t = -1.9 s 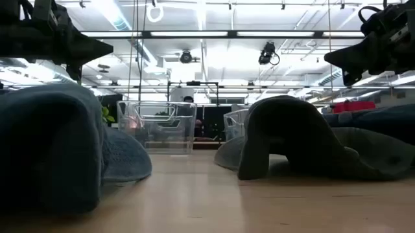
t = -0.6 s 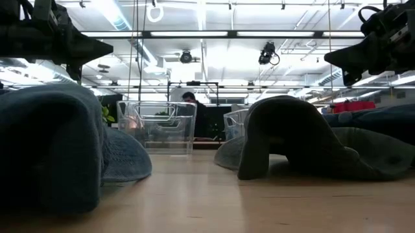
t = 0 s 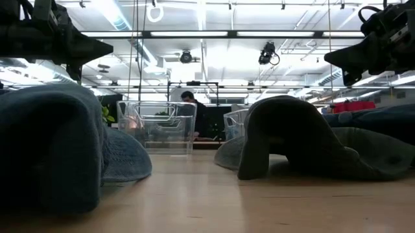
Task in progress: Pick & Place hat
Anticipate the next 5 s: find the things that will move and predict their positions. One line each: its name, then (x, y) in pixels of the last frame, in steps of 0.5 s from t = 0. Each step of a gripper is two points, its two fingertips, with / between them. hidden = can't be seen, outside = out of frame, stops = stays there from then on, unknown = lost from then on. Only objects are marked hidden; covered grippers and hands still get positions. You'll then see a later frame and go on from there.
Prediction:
robot's left gripper: (113, 48)/(113, 48) (113, 48)/(113, 48) (113, 48)/(113, 48) (113, 48)/(113, 48) (113, 48)/(113, 48) (113, 47)/(113, 47) (113, 46)/(113, 46) (112, 22)/(110, 15) stops
robot's right gripper: (325, 58)/(324, 59) (325, 58)/(324, 59) (325, 58)/(324, 59) (325, 58)/(324, 59) (325, 58)/(324, 59) (325, 58)/(324, 59) (325, 58)/(324, 59) (325, 58)/(324, 59) (324, 59)/(323, 60) (323, 59)/(322, 60) (333, 7)/(329, 13)

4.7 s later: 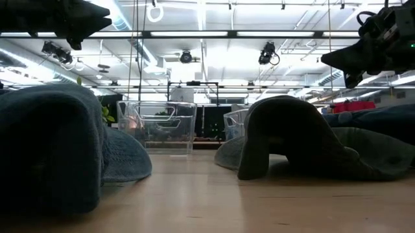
navy blue cap: (379, 133) (379, 133) (379, 133) (379, 133) (379, 134) (377, 136) (369, 133) (334, 107) (299, 82) (286, 80) (278, 85)
robot's left gripper: (112, 20)/(110, 12) (112, 20)/(110, 12) (112, 22)/(110, 14) (112, 23)/(111, 16) (113, 28)/(111, 21) stops
robot's right gripper: (322, 59)/(321, 60) outside (300, 18)/(295, 33) (358, 67)/(360, 80) (377, 100)/(374, 109) (365, 116)/(361, 121) (379, 166)/(372, 164) (366, 149)/(366, 149) (308, 57)/(308, 57) (280, 20)/(280, 20) (280, 60)/(280, 60)

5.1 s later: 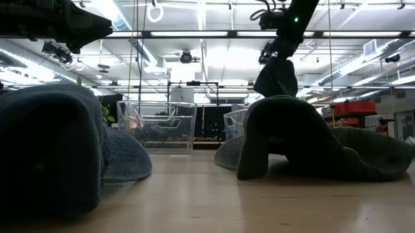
navy blue cap: (277, 86) (274, 89) (273, 95) (276, 105) (279, 113) (277, 115) stops
robot's left gripper: (113, 30)/(112, 23) (113, 30)/(111, 23) (113, 30)/(111, 23) (113, 30)/(111, 23) (113, 30)/(111, 23) (113, 30)/(111, 23) (113, 30)/(111, 23) (113, 27)/(110, 19) (114, 19)/(108, 8) (128, 5)/outside (108, 42)/(93, 22)
robot's right gripper: (278, 64)/(278, 64) (269, 63)/(269, 63) (284, 71)/(284, 71) (290, 89)/(290, 89) (282, 92)/(284, 89) (270, 67)/(273, 63) (231, 35)/(233, 41) outside/(179, 19) (164, 56)/(166, 68) (216, 24)/(217, 33) (236, 36)/(237, 41)

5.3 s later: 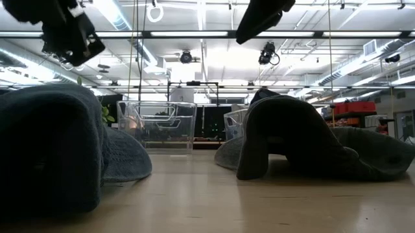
light blue denim cap: (62, 149) (62, 149) (64, 157) (78, 70) (103, 22) (150, 32) (175, 39) (187, 42) (198, 43) (221, 56) (226, 45)
robot's left gripper: (84, 52)/(62, 28) (52, 107)/(21, 87) (42, 124)/(28, 117) (85, 42)/(85, 42) outside (172, 24)/(172, 24) (182, 35)/(182, 35) (191, 37)/(190, 37) (191, 37)/(190, 35) (192, 42)/(191, 37) (192, 42)/(191, 37)
robot's right gripper: (238, 38)/(239, 42) (239, 38)/(239, 42) (239, 38)/(237, 41) (239, 34)/(236, 37) (248, 19)/(240, 21) outside (192, 11)/(197, 21) (191, 32)/(196, 38) (202, 46)/(202, 47) (224, 58)/(225, 58) (234, 43)/(234, 43)

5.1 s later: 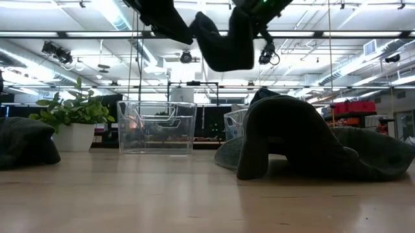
navy blue cap: (276, 116) (276, 116) (280, 116) (284, 119) (287, 122) (290, 124) stops
light blue denim cap: (227, 43) (231, 89) (240, 106) (245, 110) (249, 113) (254, 116) stops
dark grey cap: (310, 142) (310, 142) (310, 142) (310, 142) (310, 142) (310, 142) (310, 142) (310, 142) (308, 145) (269, 100) (211, 52)
clear plastic bin: (274, 131) (274, 131) (272, 131) (276, 131) (279, 131) (283, 131) stops
robot's left gripper: (191, 42)/(191, 37) (191, 42)/(191, 37) (191, 43)/(190, 38) (191, 43)/(190, 38) (191, 43)/(190, 38) (176, 55)/(174, 51) (147, 25)/(143, 15) (146, 23)/(142, 11) (146, 23)/(142, 11) (146, 23)/(143, 11) (140, 19)/(138, 12)
robot's right gripper: (229, 43)/(230, 43) (236, 88)/(237, 89) (249, 105)/(251, 105) (271, 116)/(273, 117) (269, 115)/(276, 116) (266, 62)/(271, 67) (257, 32)/(253, 44) (296, 109)/(286, 113) (305, 148)/(295, 148) (287, 129)/(287, 129) (213, 31)/(213, 31)

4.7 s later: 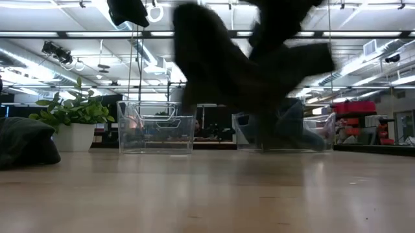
dark grey cap: (245, 70) (188, 41) (161, 66) (160, 94) (159, 112) (160, 118) (160, 123) stops
robot's left gripper: (147, 24)/(145, 15) (130, 16)/(129, 11) (116, 17)/(116, 16) (110, 23)/(110, 22) (106, 26)/(106, 26) (106, 26)/(106, 26) (106, 26)/(106, 26) (103, 25)/(103, 25) (103, 25)/(103, 25) (105, 24)/(105, 23) (126, 42)/(125, 42)
robot's right gripper: (246, 68)/(246, 68) (206, 37)/(206, 37) (179, 61)/(179, 61) (174, 94)/(174, 94) (176, 105)/(177, 106) (177, 86)/(180, 88) (185, 55)/(187, 58) (243, 36)/(242, 43) (318, 14)/(313, 24) (358, 17)/(352, 28) outside

